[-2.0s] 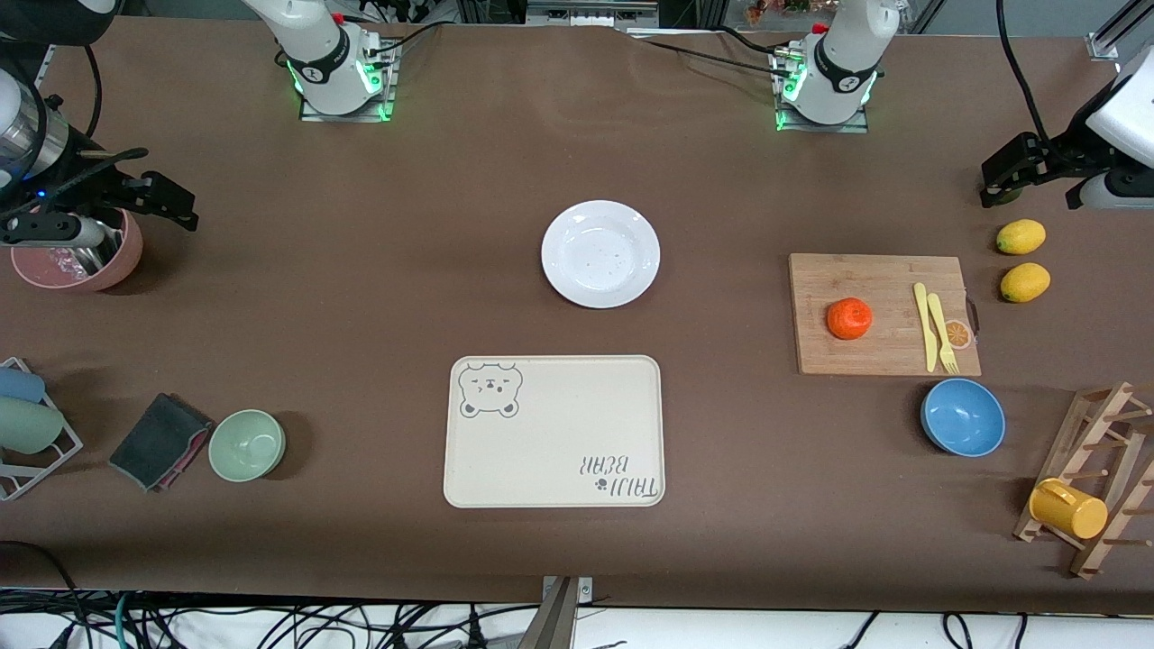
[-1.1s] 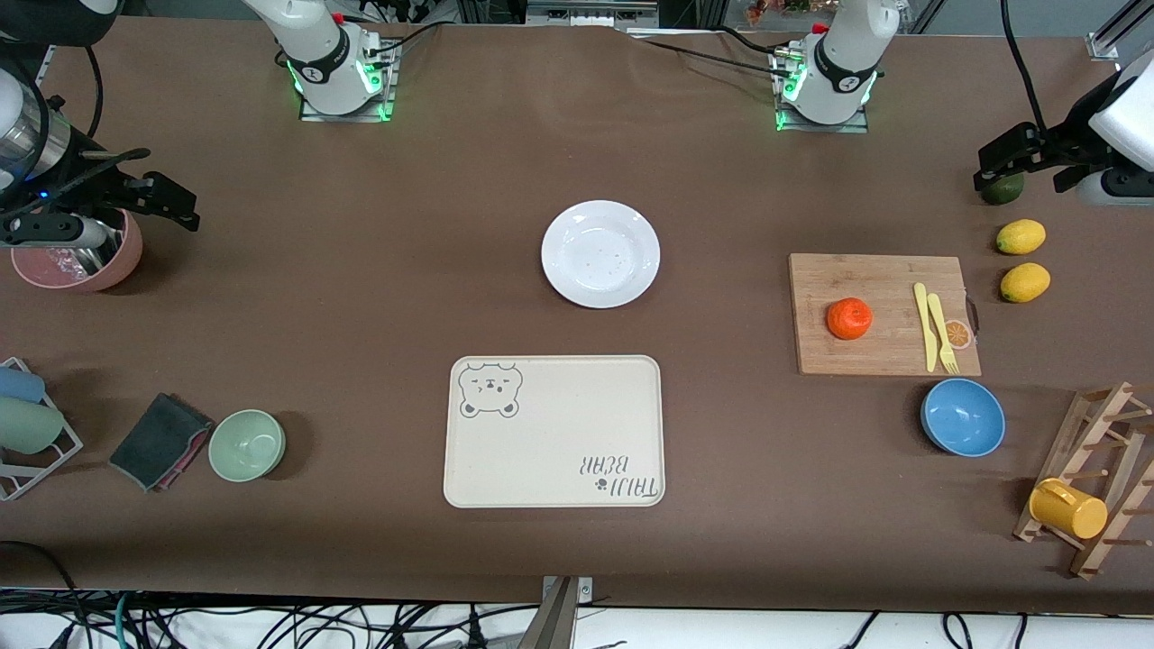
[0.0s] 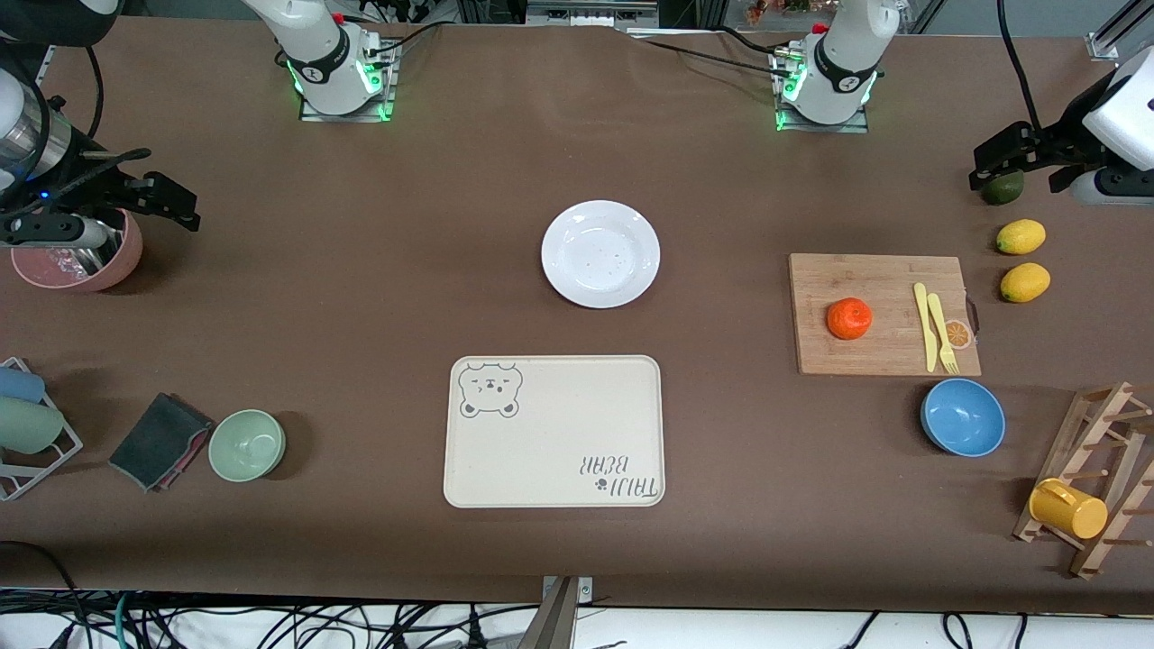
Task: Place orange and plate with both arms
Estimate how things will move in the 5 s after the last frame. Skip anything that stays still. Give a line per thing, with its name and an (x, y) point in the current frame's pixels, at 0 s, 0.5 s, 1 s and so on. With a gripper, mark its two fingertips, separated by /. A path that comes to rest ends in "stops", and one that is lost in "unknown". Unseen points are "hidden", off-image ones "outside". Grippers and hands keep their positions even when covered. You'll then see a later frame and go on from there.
robot's left gripper: (974, 182)/(1048, 185) (972, 182)/(1046, 185) (971, 184)/(1045, 186) (983, 194)/(1058, 196) (968, 214)/(1038, 216) (922, 275)/(983, 276) (876, 302)/(929, 302) (847, 307)/(894, 305) (828, 315)/(874, 314) (824, 319)/(866, 317) (830, 321)/(865, 320)

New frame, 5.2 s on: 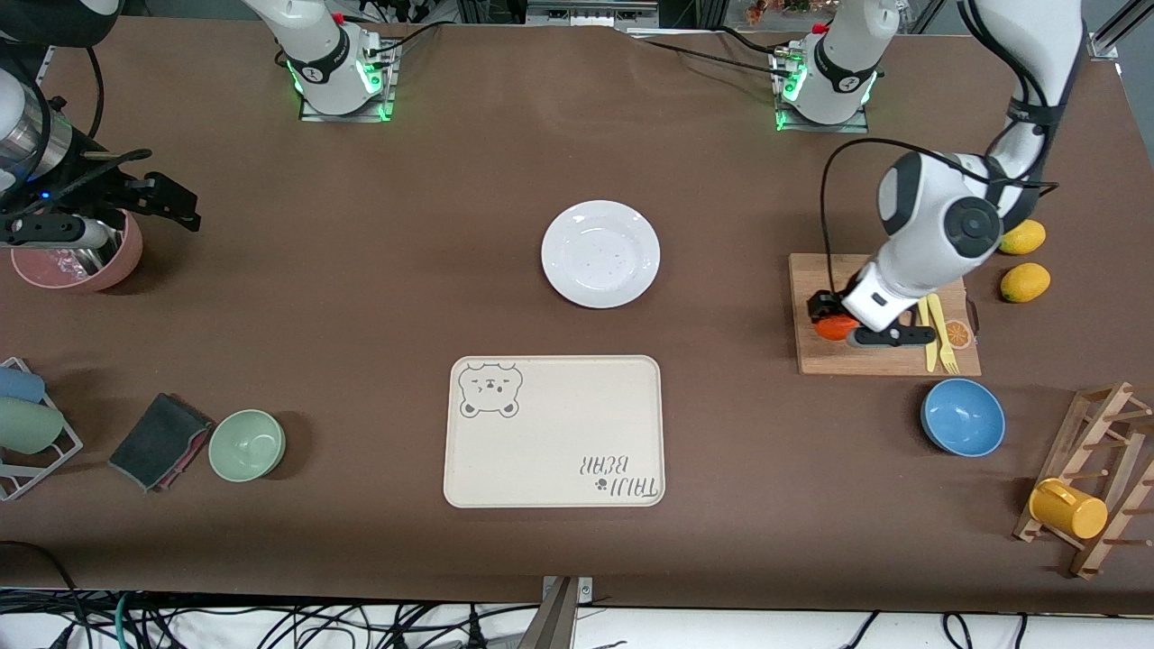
orange: (837, 319) (721, 287) (632, 260) (603, 256) stops
robot's left gripper: (814, 318)/(850, 318) (691, 286)/(726, 283) (606, 257)/(641, 255) (571, 249)/(603, 246) (575, 252)/(608, 248) (580, 259)/(622, 253) (649, 279)/(695, 264) (769, 267)/(823, 256) (893, 240)/(958, 233) (935, 236)/(1002, 226) (950, 234)/(1018, 224)
robot's right gripper: (126, 223)/(194, 225) (126, 223)/(194, 225) (126, 223)/(194, 225) (126, 223)/(194, 225) (126, 223)/(194, 225) (133, 224)/(202, 224) (148, 236)/(218, 233) (274, 255)/(334, 242) (451, 270)/(490, 263) (544, 260)/(580, 251) (543, 275)/(569, 258)

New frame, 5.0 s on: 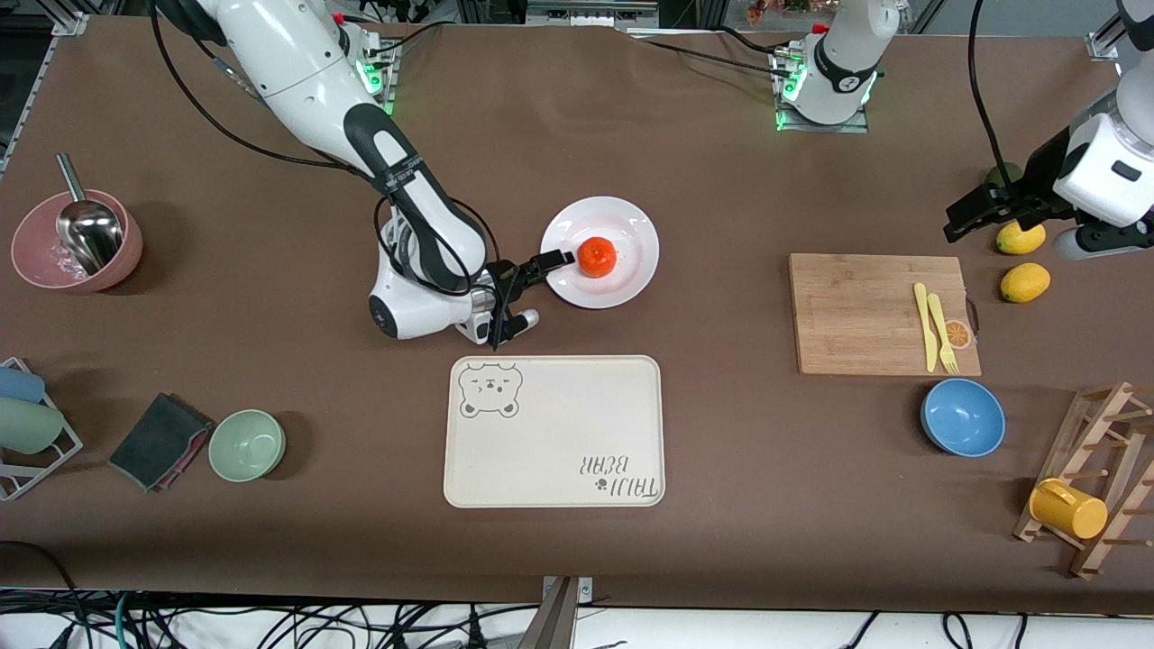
orange: (597, 256) (606, 256) (609, 256) (609, 256) (606, 267) (562, 317) (516, 396) (517, 421) (534, 419) (552, 417) (555, 416)
white plate: (600, 252) (602, 252) (604, 252) (604, 252) (601, 262) (560, 311) (514, 389) (514, 413) (531, 412) (548, 410) (552, 409)
robot's left gripper: (949, 234)/(1017, 224) (958, 230)/(1028, 224) (957, 216)/(1029, 212) (961, 214)/(1033, 211) stops
robot's right gripper: (543, 275)/(570, 258) (541, 277)/(566, 259) (552, 268)/(567, 258) (556, 265)/(562, 261) (564, 266)/(565, 265) (514, 310)/(515, 310) (443, 380)/(443, 380) (494, 398)/(494, 398) (499, 394)/(500, 394) (500, 392)/(512, 389) (455, 397)/(490, 383)

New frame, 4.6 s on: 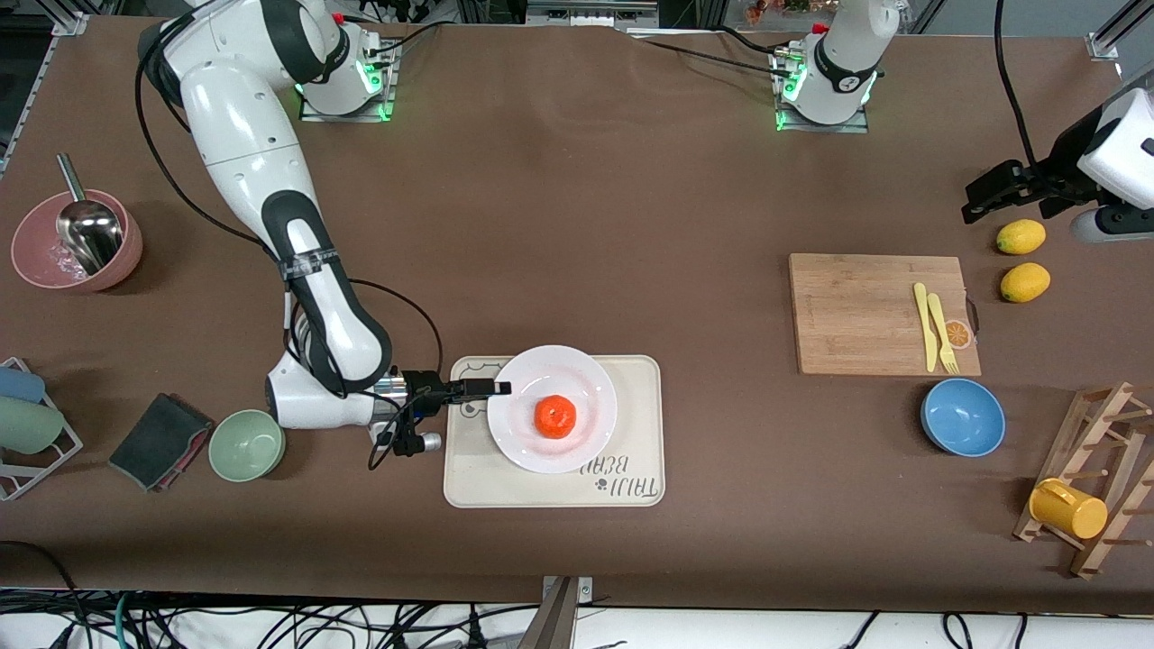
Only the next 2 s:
robot's right gripper: (491, 392)/(509, 388) (445, 396)/(484, 380) (323, 382)/(379, 361) (165, 279)/(235, 267) (113, 238)/(186, 230)

